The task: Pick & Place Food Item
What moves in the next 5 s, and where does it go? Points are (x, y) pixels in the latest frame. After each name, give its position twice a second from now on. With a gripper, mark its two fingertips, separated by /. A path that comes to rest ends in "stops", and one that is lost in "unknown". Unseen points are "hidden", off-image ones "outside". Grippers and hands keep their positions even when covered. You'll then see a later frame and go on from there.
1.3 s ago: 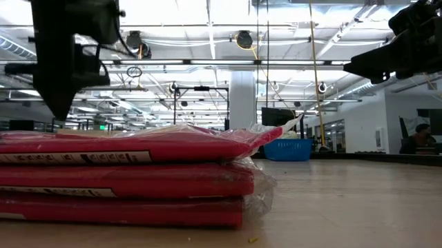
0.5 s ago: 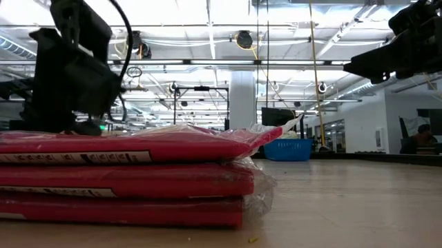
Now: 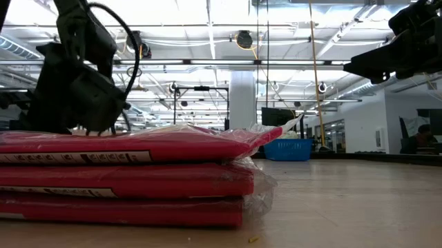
brown cardboard box: (97, 147) (99, 147) (101, 146) (106, 144) (118, 136) (110, 146) (107, 147) (104, 147) (104, 147) (104, 147) (99, 145)
robot's left gripper: (31, 160)/(31, 160) (25, 121)/(25, 121) (25, 135)/(26, 135) (20, 149)/(20, 150) (26, 162)/(27, 163) (42, 159)/(42, 159) (95, 154)/(96, 154) (140, 137)/(141, 136) (151, 120)/(151, 120) (131, 132)/(134, 135) (126, 148)/(129, 150)

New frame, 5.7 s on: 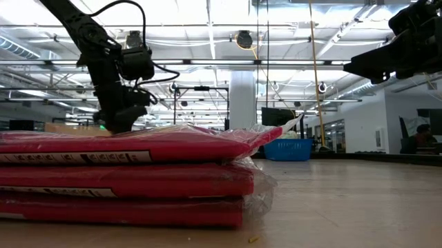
robot's left gripper: (131, 149)/(131, 149) (145, 143)/(146, 143) (141, 140)/(148, 142) (160, 121)/(167, 122) (104, 129)/(120, 128) (86, 150)/(98, 153) (83, 153)/(94, 156) (79, 146)/(87, 152) (80, 147)/(86, 153) (70, 139)/(71, 140) (44, 152)/(44, 152)

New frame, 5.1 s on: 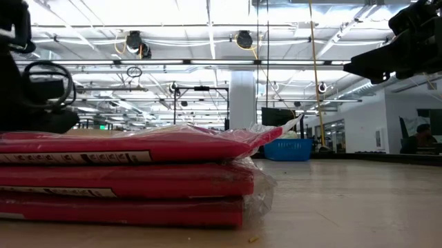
robot's left gripper: (44, 156)/(44, 156) (83, 161)/(83, 161) (71, 162)/(71, 162) (50, 158)/(50, 158) (99, 160)/(99, 160) (123, 123)/(124, 125) (112, 143)/(105, 149) (99, 159)/(91, 163) (111, 163)/(108, 165) (109, 163)/(111, 165) (112, 163)/(117, 164)

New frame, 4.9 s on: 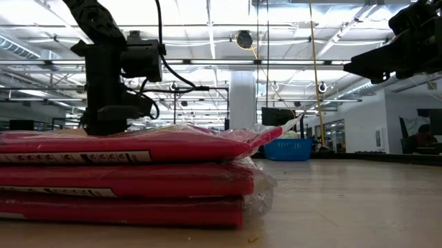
robot's left gripper: (112, 163)/(116, 164) (120, 162)/(126, 162) (134, 159)/(136, 159) (198, 109)/(202, 108) (222, 123)/(226, 122) (219, 123)/(226, 120) (215, 83)/(223, 79) (202, 31)/(207, 21) (178, 34)/(177, 18) (182, 62)/(183, 51) (221, 118)/(229, 118)

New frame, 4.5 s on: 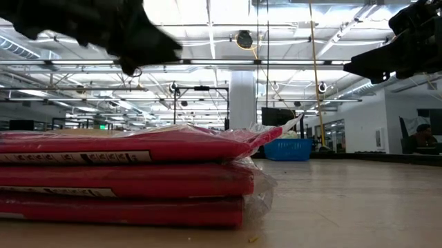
robot's left gripper: (182, 62)/(183, 51) (221, 118)/(229, 118) (235, 127)/(231, 129) (228, 162)/(222, 171) (229, 166)/(225, 172) (238, 162)/(239, 163) (238, 152)/(243, 153) (249, 123)/(255, 121) (231, 124)/(236, 122) (215, 133)/(220, 131) (214, 133)/(221, 131)

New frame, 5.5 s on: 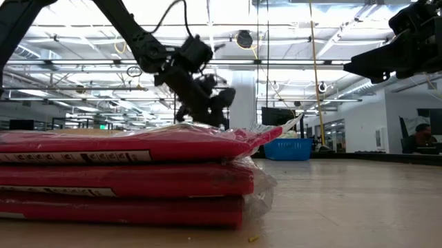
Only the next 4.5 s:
robot's left gripper: (223, 123)/(229, 121) (217, 106)/(222, 100) (113, 129)/(124, 126) (107, 151)/(120, 149) (111, 156)/(123, 156) (110, 156)/(129, 155) (98, 160)/(125, 161) (104, 170)/(126, 169) (95, 172)/(113, 172) (104, 171)/(118, 171)

